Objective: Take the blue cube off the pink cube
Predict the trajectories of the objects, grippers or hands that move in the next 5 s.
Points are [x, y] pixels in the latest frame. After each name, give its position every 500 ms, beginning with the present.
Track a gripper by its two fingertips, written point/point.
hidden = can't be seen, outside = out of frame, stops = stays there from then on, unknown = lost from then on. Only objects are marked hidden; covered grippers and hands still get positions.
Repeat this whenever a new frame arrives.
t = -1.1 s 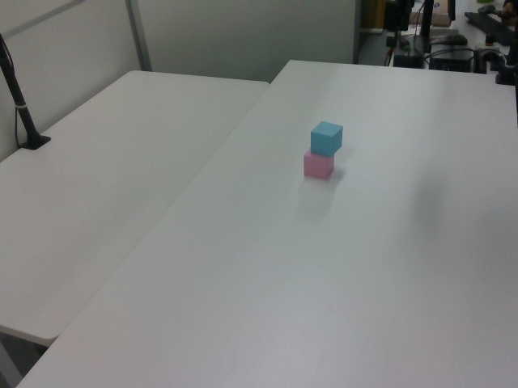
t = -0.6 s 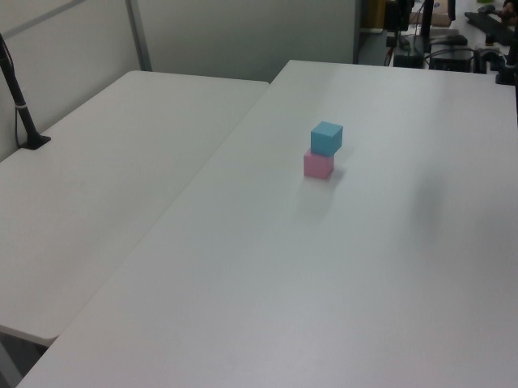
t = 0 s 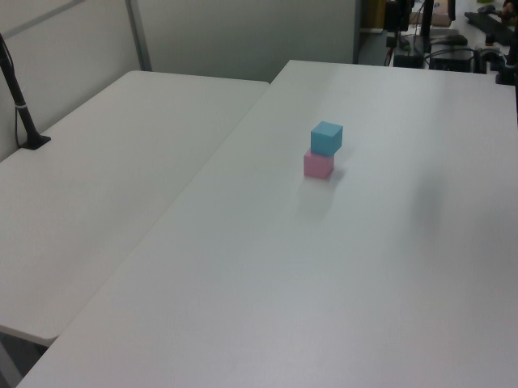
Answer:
blue cube: [326, 138] [326, 138] [326, 138] [326, 138] [326, 138] [326, 138] [324, 137] [318, 144] [311, 175] [308, 198] [309, 206]
gripper: [404, 32]/[392, 47] [401, 34]/[396, 50] [385, 54]/[385, 70] [363, 93]/[353, 108] [345, 118]/[330, 133] [344, 124]/[330, 139] [336, 131]/[325, 141] [329, 131]/[319, 142] [321, 169]/[311, 181] [318, 190]/[309, 205] [317, 182]/[301, 203]

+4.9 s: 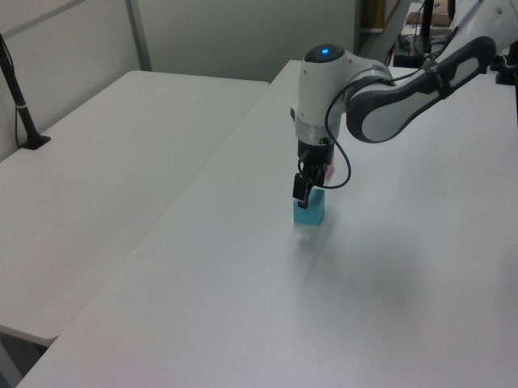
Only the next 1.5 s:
gripper: [319, 186]/[303, 208] [333, 113]/[312, 132] [384, 44]/[359, 60] [391, 27]/[379, 44]

